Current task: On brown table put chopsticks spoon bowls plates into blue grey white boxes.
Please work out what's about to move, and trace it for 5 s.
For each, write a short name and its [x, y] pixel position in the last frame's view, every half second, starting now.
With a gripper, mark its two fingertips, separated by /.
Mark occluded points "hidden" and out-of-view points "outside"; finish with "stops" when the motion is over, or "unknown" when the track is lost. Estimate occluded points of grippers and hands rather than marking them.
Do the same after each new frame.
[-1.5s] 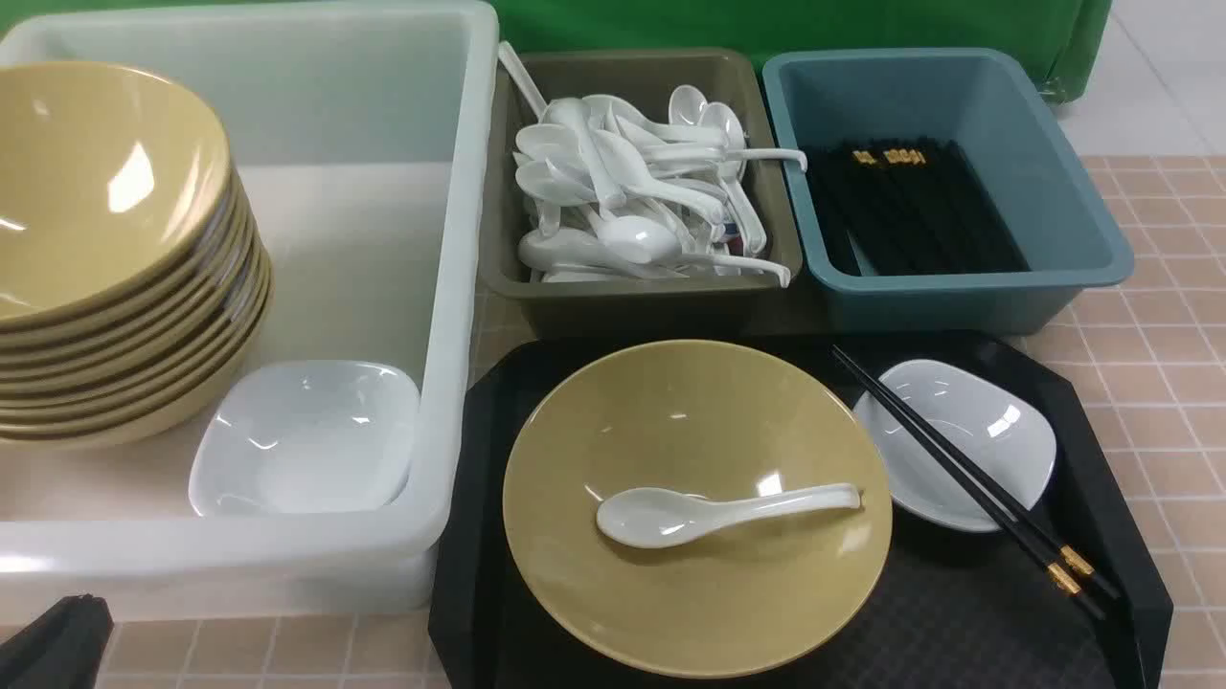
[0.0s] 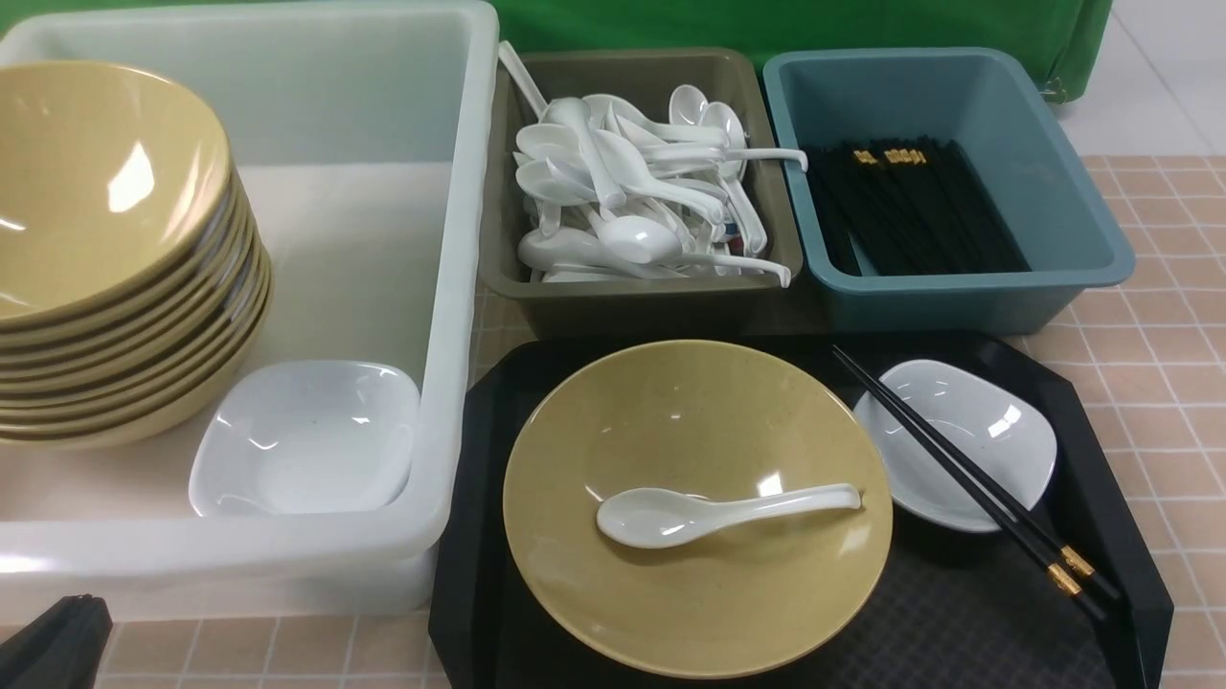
black chopsticks with gold bands: [973, 480] [973, 480] [973, 480] [973, 480] [973, 480] [973, 480] [978, 482] [986, 478] [987, 392] [965, 191] [943, 211]
robot's left gripper: [94, 616]/[95, 616] [91, 616]/[92, 616] [122, 563]/[122, 562] [130, 554]/[130, 554] [155, 436]/[155, 436] [331, 467]/[332, 467] [554, 443]/[554, 443] [560, 456]/[560, 456] [574, 422]/[574, 422] [734, 119]/[734, 119] [701, 163]/[701, 163]
robot's right gripper: outside outside outside outside outside [1096, 477]/[1101, 472] [930, 435]/[971, 399] [922, 484]/[963, 451] [958, 423]/[975, 411] [925, 40]/[946, 34] [920, 170]/[968, 162]

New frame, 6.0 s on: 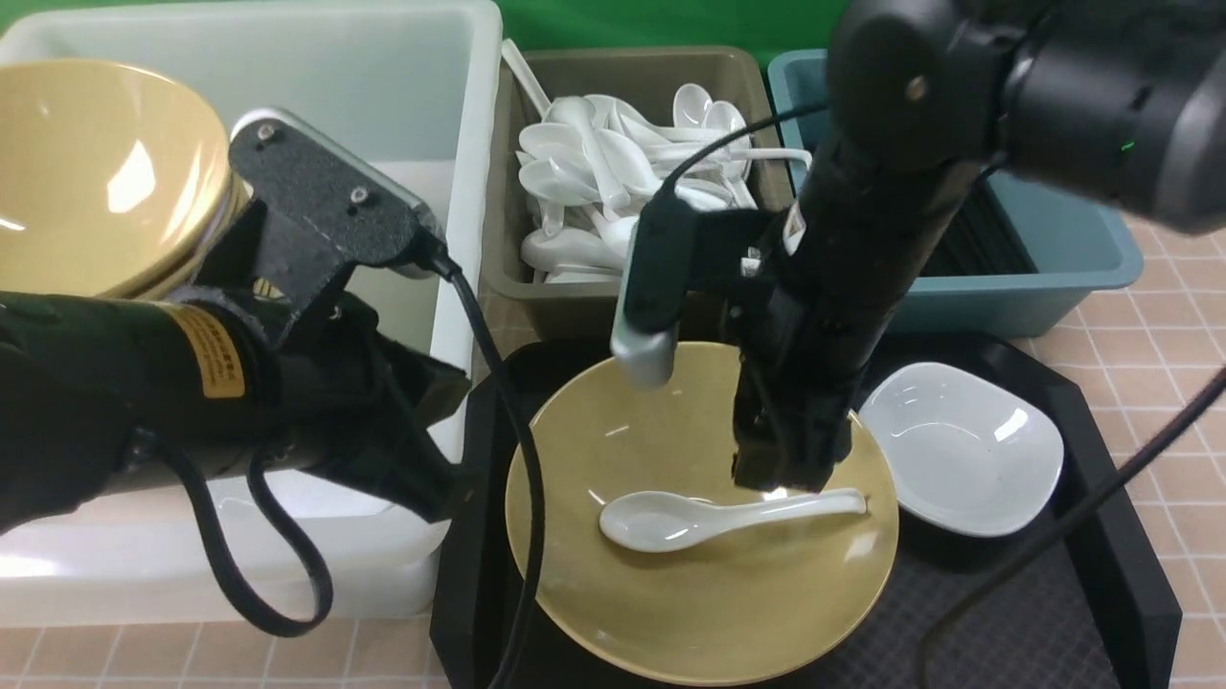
white soup spoon: [728, 517] [728, 517] [722, 359] [714, 70] [668, 89] [657, 109] stops
large tan bowl: [701, 513] [701, 513] [701, 513] [701, 513] [701, 513] [701, 513] [701, 513] [709, 515] [557, 349] [202, 159] [44, 80]
robot's left gripper: [449, 388]/[449, 388] [464, 364]/[464, 364] [327, 244]/[328, 244] [433, 237]/[433, 237] [513, 301]/[514, 301] [620, 295]/[641, 312] [595, 340]/[641, 384] [601, 424]/[615, 435] [489, 233]/[490, 233] outside outside
robot's right gripper: [754, 483]/[757, 413] [749, 567]/[748, 509] [748, 440]/[748, 415] [649, 53]/[668, 36] [637, 37]/outside [822, 212]/[832, 202] [885, 231]/[890, 224] [874, 243]/[879, 235] [768, 217]/[771, 206] [626, 143]/[630, 129] [626, 146]/[630, 130]

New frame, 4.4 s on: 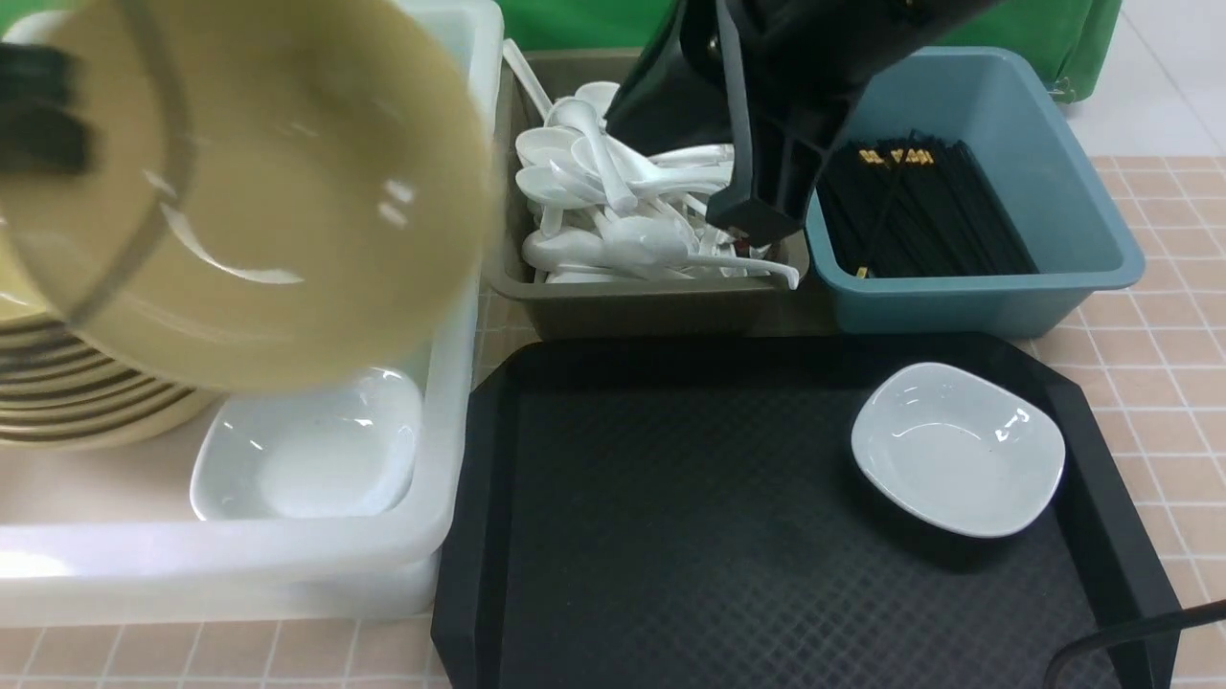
large tan bowl: [241, 182] [46, 69] [38, 125] [31, 182] stops
small white dish: [958, 448] [958, 448] [958, 448] [958, 448] [958, 448] [950, 446] [950, 446] [954, 448] [943, 445] [718, 205] [346, 248]
robot's left gripper: [86, 146]/[87, 145] outside outside outside [586, 160]/[586, 160] [823, 367]/[836, 380] [835, 368]/[903, 405] [846, 399]/[911, 430] [919, 428]/[921, 429] [686, 108]/[687, 109] [254, 183]/[255, 184]
robot's right gripper: [627, 143]/[630, 129] [626, 144]/[630, 129] [622, 170]/[626, 153] [631, 166]/[636, 147] [909, 2]/outside [1172, 158]/[1188, 130] [1147, 241]/[1161, 215] [1149, 226]/[1164, 200] [1107, 228]/[1122, 203] [991, 166]/[997, 157] [657, 287]/[660, 277]

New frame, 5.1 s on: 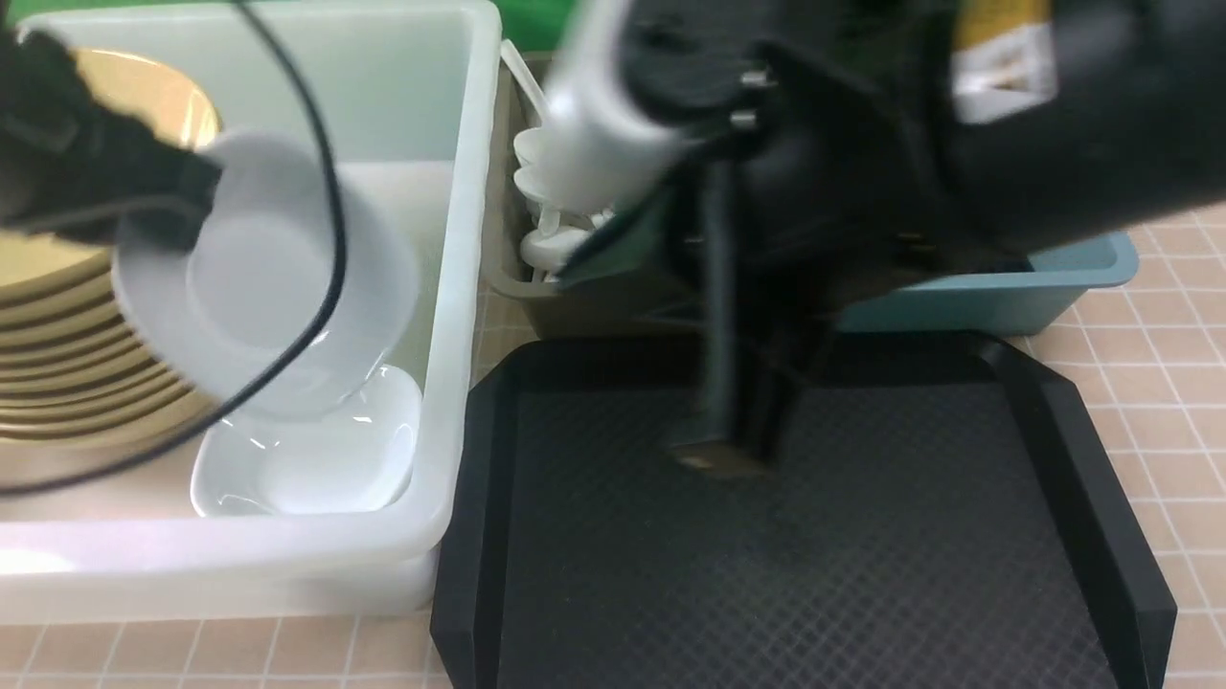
small white dish: [266, 274] [293, 367] [299, 400] [301, 434] stops
robot's left gripper: [186, 229]/[187, 229] [227, 321]/[228, 321] [220, 327]/[268, 338] [37, 327]/[103, 340] outside outside stops
robot's right gripper: [578, 302]/[582, 291] [508, 296]/[512, 284] [537, 337]/[540, 326] [658, 304]/[662, 292] [804, 368]/[812, 350] [911, 353]/[922, 331] [910, 355]/[923, 328] [924, 349]/[933, 332] [1198, 444]/[1205, 439] outside outside

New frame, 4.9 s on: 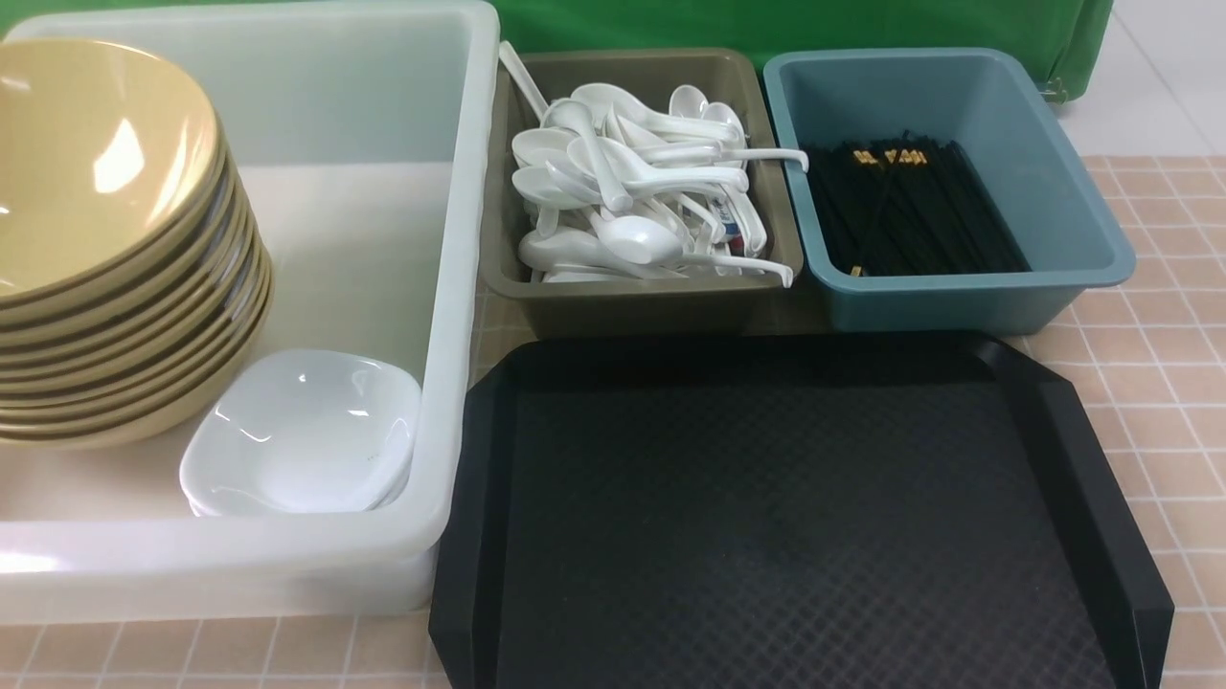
robot's left gripper: outside outside outside [2, 560]/[3, 560] [105, 618]/[105, 618] stops

